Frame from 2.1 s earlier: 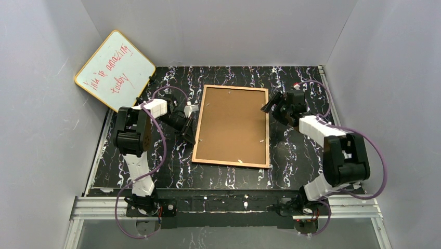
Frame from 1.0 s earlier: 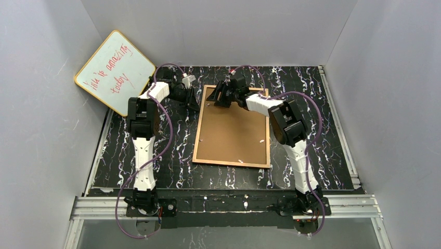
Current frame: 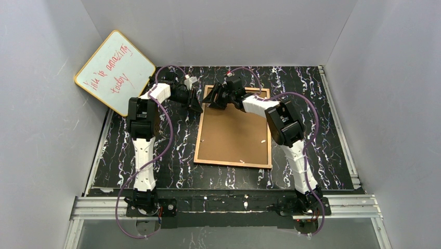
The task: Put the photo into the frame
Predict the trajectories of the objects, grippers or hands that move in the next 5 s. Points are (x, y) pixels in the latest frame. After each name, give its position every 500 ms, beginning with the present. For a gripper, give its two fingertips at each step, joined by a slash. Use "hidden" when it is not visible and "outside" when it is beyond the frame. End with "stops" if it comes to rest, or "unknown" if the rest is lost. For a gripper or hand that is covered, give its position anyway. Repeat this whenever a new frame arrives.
wooden picture frame: (235, 126) (235, 126) (235, 126) (235, 126) (235, 126) (233, 127) (229, 128) (226, 129) (226, 129) (226, 129) (231, 132)
robot's left gripper: (202, 111)/(203, 111) (203, 112)/(203, 112) (203, 112)/(203, 112) (202, 112)/(203, 112) (197, 127)/(199, 128) (197, 148)/(198, 150) (215, 172)/(216, 174) (211, 153)/(212, 160) (171, 102)/(177, 106) (173, 114)/(178, 117) (179, 134)/(182, 138)
robot's right gripper: (203, 100)/(210, 105) (202, 99)/(209, 104) (201, 99)/(207, 103) (201, 95)/(209, 99) (259, 78)/(271, 88) (261, 96)/(272, 107) (226, 89)/(238, 95) (248, 76)/(261, 84) (267, 118)/(281, 129) (266, 131)/(280, 143) (268, 109)/(280, 121)

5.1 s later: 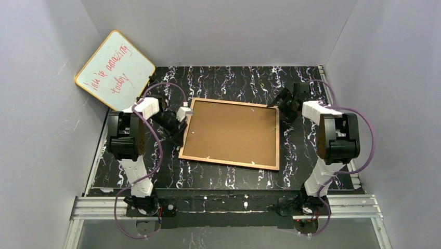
robot's left gripper: (182, 141)/(185, 145) (181, 134)/(184, 135) stops
robot's right gripper: (268, 106)/(280, 118) (271, 91)/(283, 104) (209, 121)/(222, 129) (192, 131)/(203, 139) (186, 130)/(197, 137) (185, 127)/(196, 134) (185, 125)/(195, 131) (183, 124)/(193, 130) (182, 125)/(192, 131) (181, 124)/(191, 129) (213, 95)/(224, 104)

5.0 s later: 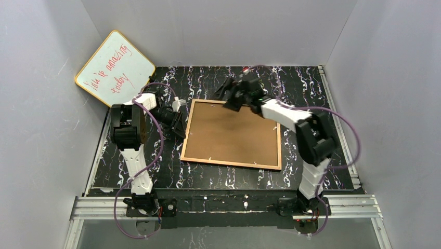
wooden picture frame: (234, 133) (234, 133) (234, 133) (229, 132) (224, 135) (223, 134) (223, 134) (225, 132) stops
robot's left gripper: (186, 136)/(187, 136) (182, 147)/(184, 148) (187, 156)/(188, 157) (203, 176)/(203, 178) (194, 128)/(197, 133) (166, 122)/(170, 124) (169, 128)/(172, 130) (181, 145)/(182, 146) (180, 139)/(182, 140) (185, 144)/(186, 145) (184, 146)/(185, 146)
robot's right gripper: (211, 96)/(223, 105) (280, 103)/(292, 116) (270, 105)/(280, 117) (235, 87)/(247, 95) (262, 73)/(274, 84) (262, 125)/(275, 137) (253, 135)/(265, 147) (256, 111)/(267, 124) (251, 99)/(263, 109) (204, 130)/(216, 136) (187, 140)/(198, 145)

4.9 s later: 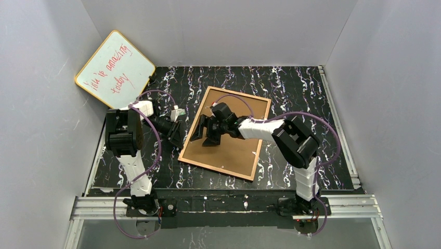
robot's right gripper: (191, 139)/(203, 144) (185, 140)/(197, 145) (184, 137)/(194, 141) (184, 136)/(193, 140) (184, 135)/(194, 139) (186, 137)/(196, 141) (184, 136)/(193, 140) (185, 137)/(195, 142) (183, 137)/(193, 142) (184, 136)/(193, 142) (195, 117)/(206, 124)

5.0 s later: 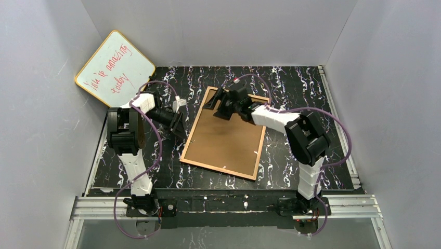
robot's left gripper: (187, 136)/(188, 137) (193, 117)/(196, 117) (197, 118)/(198, 118) stops
robot's right gripper: (203, 107)/(213, 115) (208, 105)/(218, 111) (203, 100)/(211, 106) (200, 98)/(207, 105) (206, 98)/(214, 105) (201, 102)/(209, 108) (200, 101)/(209, 107) (200, 100)/(207, 106) stops

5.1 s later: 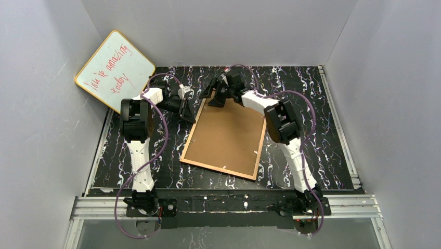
robot's left gripper: (196, 121)/(196, 121) (189, 137)/(190, 138) (192, 146)/(192, 146) (209, 165)/(210, 165) (198, 123)/(199, 126) (166, 110)/(169, 111) (172, 119)/(173, 120) (180, 146)/(181, 146) (180, 144)/(181, 144) (181, 149)/(182, 149) (181, 149)/(182, 149)
robot's right gripper: (200, 96)/(209, 102) (262, 82)/(274, 93) (257, 105)/(267, 117) (225, 88)/(236, 96) (265, 84)/(277, 96) (261, 132)/(274, 144) (258, 134)/(270, 147) (266, 115)/(279, 127) (214, 127)/(227, 135) (184, 135)/(195, 142) (181, 137)/(191, 142)

